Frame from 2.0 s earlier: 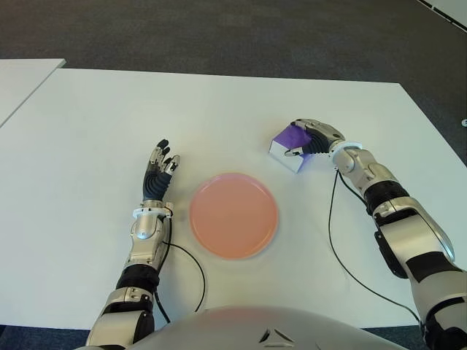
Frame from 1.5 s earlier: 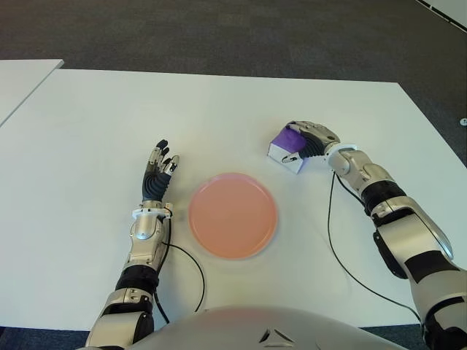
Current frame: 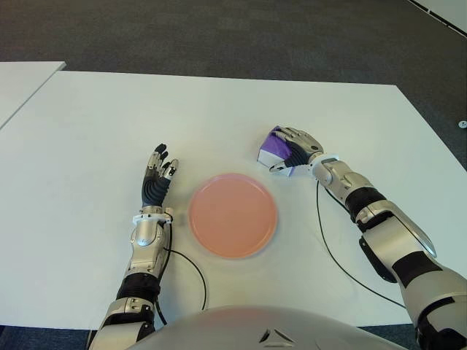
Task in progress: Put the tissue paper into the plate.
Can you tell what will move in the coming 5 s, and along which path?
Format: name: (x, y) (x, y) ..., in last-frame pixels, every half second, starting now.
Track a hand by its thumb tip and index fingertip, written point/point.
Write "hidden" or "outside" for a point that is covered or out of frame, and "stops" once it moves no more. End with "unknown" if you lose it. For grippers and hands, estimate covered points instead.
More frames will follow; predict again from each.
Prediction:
hand on the left: (176, 160)/(158, 149) (175, 161)/(158, 149) (175, 162)/(158, 150) (173, 165)/(156, 152) (172, 167)/(155, 155) stops

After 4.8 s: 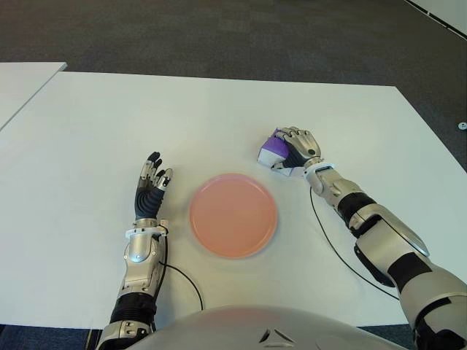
purple tissue pack: (282, 152) (282, 152) (282, 153) (282, 156) (282, 158) (283, 157) (285, 149) (289, 126) (292, 96) (272, 103) (245, 145)
hand on the right: (272, 168)/(275, 135) (272, 168)/(276, 136) (272, 169)/(277, 136) (272, 172)/(276, 142) (271, 175)/(276, 147) (272, 174)/(277, 144) (275, 168)/(281, 135) (278, 147)/(291, 109) (280, 122)/(299, 76) (262, 135)/(278, 84) (244, 178)/(246, 129)

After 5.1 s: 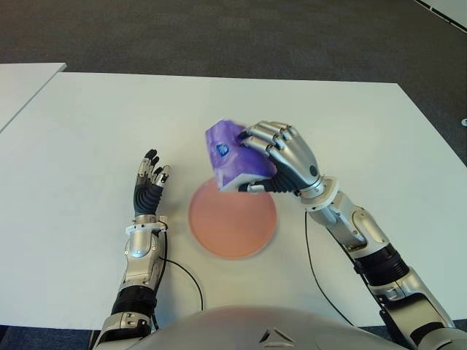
purple tissue pack: (239, 155) (223, 186) (228, 198) (230, 206) (230, 207) stops
hand on the right: (240, 188)/(239, 140) (233, 216)/(225, 168) (238, 224)/(226, 182) (236, 233)/(224, 195) (237, 234)/(226, 194) (239, 236)/(227, 195) (244, 225)/(225, 168) (259, 197)/(248, 137) (282, 157)/(287, 104) (297, 130)/(317, 85) (288, 149)/(313, 114)

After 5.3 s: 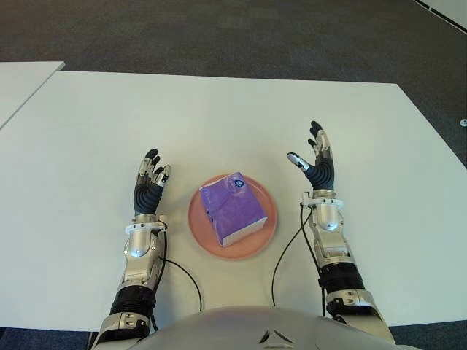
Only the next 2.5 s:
hand on the right: (287, 155)/(313, 122) (283, 161)/(304, 147) (279, 162)/(299, 147) (278, 164)/(298, 147) (280, 166)/(300, 149) (282, 168)/(301, 150)

